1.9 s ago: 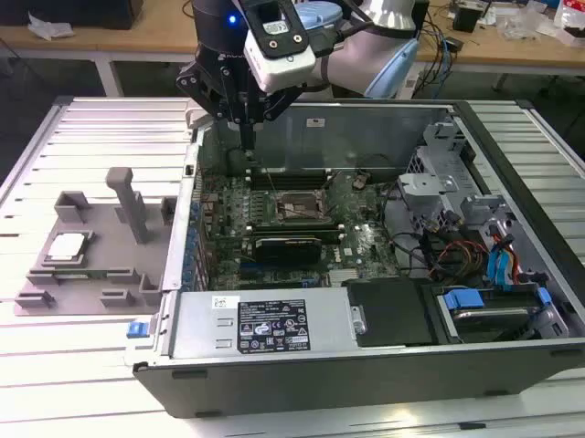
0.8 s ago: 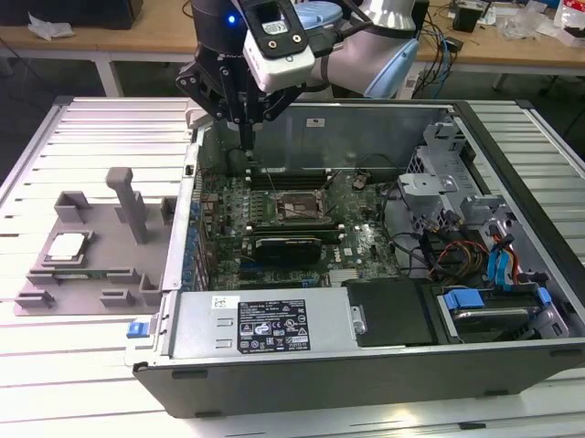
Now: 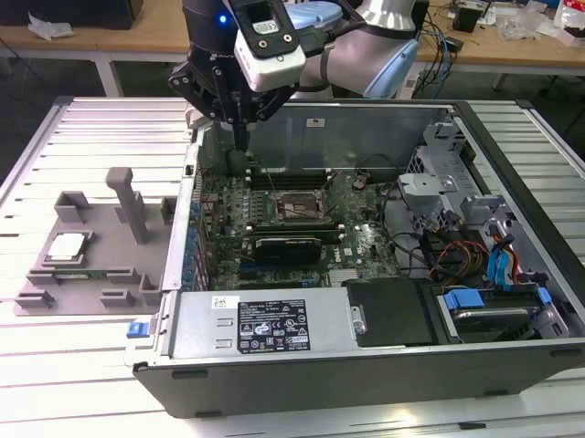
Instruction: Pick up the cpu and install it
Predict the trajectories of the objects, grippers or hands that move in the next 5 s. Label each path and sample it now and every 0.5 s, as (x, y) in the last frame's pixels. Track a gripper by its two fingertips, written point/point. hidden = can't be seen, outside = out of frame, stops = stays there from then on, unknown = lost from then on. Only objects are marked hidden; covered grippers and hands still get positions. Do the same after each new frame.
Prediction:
gripper: (245, 150)/(244, 150) (236, 150)/(235, 150) (226, 150)/(225, 150) (216, 149)/(215, 149) (196, 148)/(196, 148) (179, 146)/(178, 146) (159, 144)/(158, 144) (141, 142)/(141, 142) (127, 141)/(127, 141) (112, 141)/(111, 141) (99, 144)/(99, 144)

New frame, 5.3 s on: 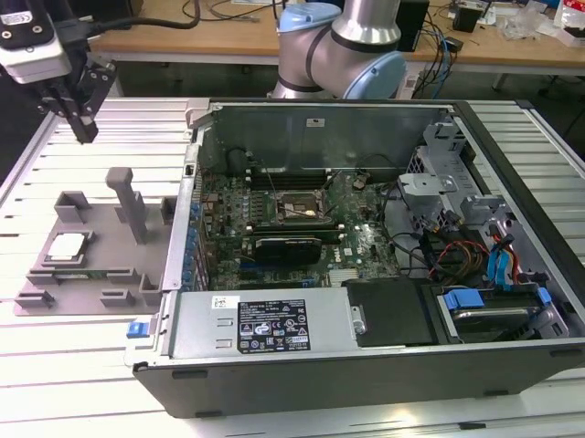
gripper: (94, 146)/(93, 146) (80, 150)/(80, 150) (60, 156)/(59, 156) (51, 161)/(50, 161) (54, 172)/(54, 172) (58, 186)/(58, 186) (61, 190)/(60, 190) (61, 190)/(60, 190) (61, 190)/(60, 190) (58, 191)/(57, 191) (55, 195)/(55, 195)

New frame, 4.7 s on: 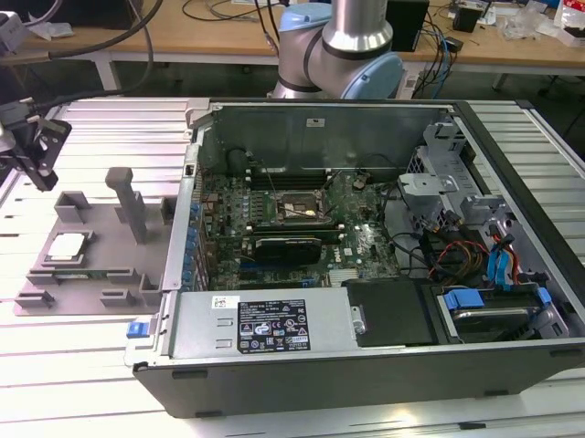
gripper: (56, 193)/(56, 193) (55, 197)/(55, 197) (56, 200)/(55, 200) (57, 203)/(56, 203) (57, 207)/(57, 207) (59, 214)/(58, 214) (59, 218)/(59, 218) (63, 226)/(63, 226) (66, 231)/(66, 231) (69, 237)/(69, 237) (72, 246)/(72, 246)

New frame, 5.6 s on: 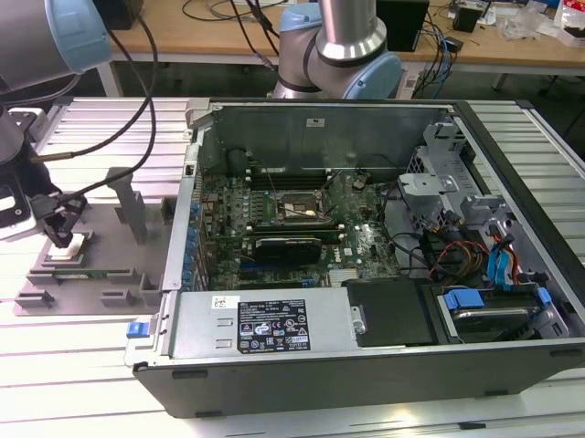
gripper: (72, 248)/(72, 248) (72, 248)/(72, 248) (82, 248)/(61, 248) (88, 247)/(54, 247) (89, 247)/(55, 249) (91, 244)/(58, 247) (90, 247)/(57, 249) (91, 248)/(58, 251) stops

